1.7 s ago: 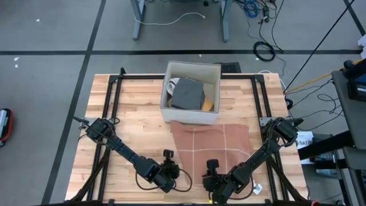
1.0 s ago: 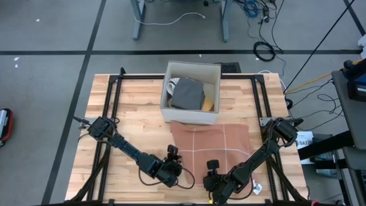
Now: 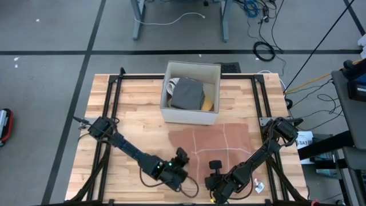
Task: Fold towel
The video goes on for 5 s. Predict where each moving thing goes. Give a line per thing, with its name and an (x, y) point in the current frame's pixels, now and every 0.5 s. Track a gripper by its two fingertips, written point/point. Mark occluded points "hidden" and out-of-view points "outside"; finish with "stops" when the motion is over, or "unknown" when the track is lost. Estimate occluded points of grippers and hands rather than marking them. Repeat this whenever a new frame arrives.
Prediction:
pink checked towel: (214, 155) (218, 156) (221, 158) stops
robot's left gripper: (190, 158)/(190, 158) (200, 157)/(200, 157) (202, 150)/(202, 150) (206, 152)/(206, 152) (208, 152)/(208, 153) (208, 151)/(207, 152) (206, 143)/(205, 144) (205, 171)/(204, 172) (210, 178)/(209, 179) (211, 181)/(209, 184) (212, 179)/(210, 183)
robot's right gripper: (209, 181)/(209, 181) (212, 194)/(212, 194) (222, 191)/(222, 191) (205, 190)/(203, 184) (201, 185)/(199, 179) (207, 179)/(207, 179) (217, 186)/(217, 186) stops

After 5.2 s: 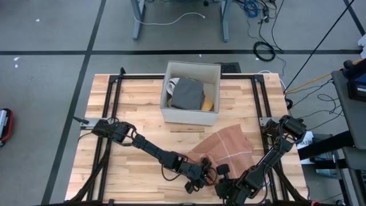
pink checked towel: (224, 158) (224, 158) (225, 158) (223, 158) (219, 158) (214, 159) (209, 160) (208, 160) (206, 159) (199, 157) (192, 155)
robot's left gripper: (212, 179)/(209, 183) (213, 177)/(210, 181) (215, 178)/(213, 180) (210, 180)/(210, 180) (200, 174)/(200, 174) (187, 168)/(187, 168) (176, 157)/(176, 157) (175, 156)/(175, 156) (172, 159)/(172, 159) (161, 152)/(161, 152) (148, 136)/(148, 136)
robot's right gripper: (217, 186)/(217, 186) (216, 186)/(216, 186) (217, 186)/(217, 186) (218, 182)/(218, 181) (228, 183)/(228, 177) (241, 182)/(242, 177) (240, 186)/(240, 181) (235, 196)/(234, 190) (236, 187)/(236, 186) (237, 174)/(237, 174) (238, 155)/(238, 155)

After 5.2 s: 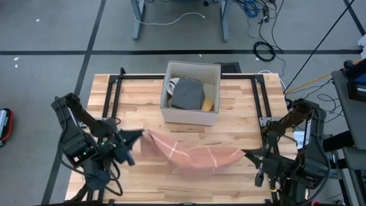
pink checked towel: (190, 155) (189, 158) (195, 162) (199, 151) (201, 167) (201, 171) (201, 171) stops
robot's left gripper: (146, 131)/(146, 131) (153, 150)/(153, 150) (154, 124)/(154, 124) (159, 121)/(159, 121) (164, 165)/(164, 165) (166, 175)/(166, 175) (163, 183)/(163, 186) (157, 190)/(156, 193) (151, 194)/(151, 197) (154, 184)/(154, 187) (168, 165)/(168, 168)
robot's right gripper: (240, 149)/(240, 149) (238, 152)/(238, 152) (241, 148)/(241, 148) (244, 136)/(244, 136) (240, 183)/(240, 183) (233, 195)/(233, 195) (233, 195)/(233, 195) (235, 198)/(235, 198) (243, 205)/(242, 203) outside/(247, 200) (227, 183)/(226, 177)

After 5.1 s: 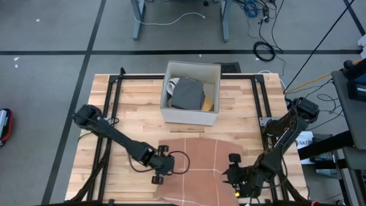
pink checked towel: (198, 173) (195, 165) (191, 161) (187, 158) (187, 158) (188, 158) (189, 158) (190, 157) stops
robot's left gripper: (169, 166)/(169, 169) (168, 155)/(167, 158) (165, 128)/(165, 130) (178, 140)/(178, 143) (183, 165)/(182, 168) (182, 163)/(182, 166) (183, 160)/(183, 163) (183, 160)/(183, 162) (184, 157)/(184, 159) (182, 154)/(182, 156) (185, 150)/(184, 153)
robot's right gripper: (224, 181)/(223, 175) (219, 176)/(218, 170) (227, 171)/(227, 165) (234, 161)/(235, 156) (226, 181)/(225, 175) (216, 182)/(215, 177) (216, 175)/(216, 169) (216, 185)/(214, 179) (210, 191)/(208, 186) (217, 188)/(215, 182) (209, 193)/(207, 187)

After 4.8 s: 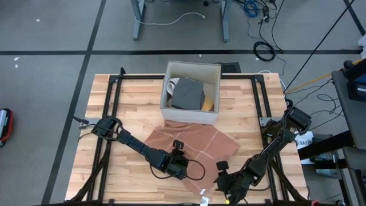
robot's right gripper: (216, 188)/(214, 183) (203, 191)/(201, 185) (209, 192)/(207, 187) (213, 199)/(210, 193) (208, 198)/(205, 192) (206, 198)/(203, 192) (203, 188)/(202, 185) (213, 199)/(213, 199) (215, 190)/(212, 183) (220, 189)/(217, 182) (214, 172)/(214, 166)

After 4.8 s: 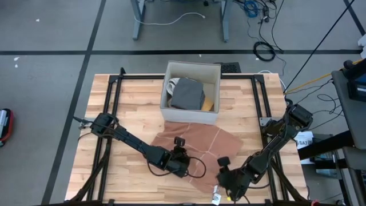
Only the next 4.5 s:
robot's left gripper: (187, 150)/(187, 152) (194, 166)/(194, 169) (194, 175)/(193, 178) (193, 176)/(193, 179) (193, 174)/(192, 177) (194, 168)/(193, 171) (203, 179)/(202, 182) (204, 175)/(203, 177) stops
robot's right gripper: (218, 186)/(216, 179) (212, 162)/(212, 156) (208, 153)/(209, 147) (208, 146)/(209, 141) (214, 140)/(215, 135) (215, 171)/(214, 165) (218, 199)/(216, 192) (213, 200)/(211, 195) (210, 190)/(209, 186) (211, 176)/(210, 172)

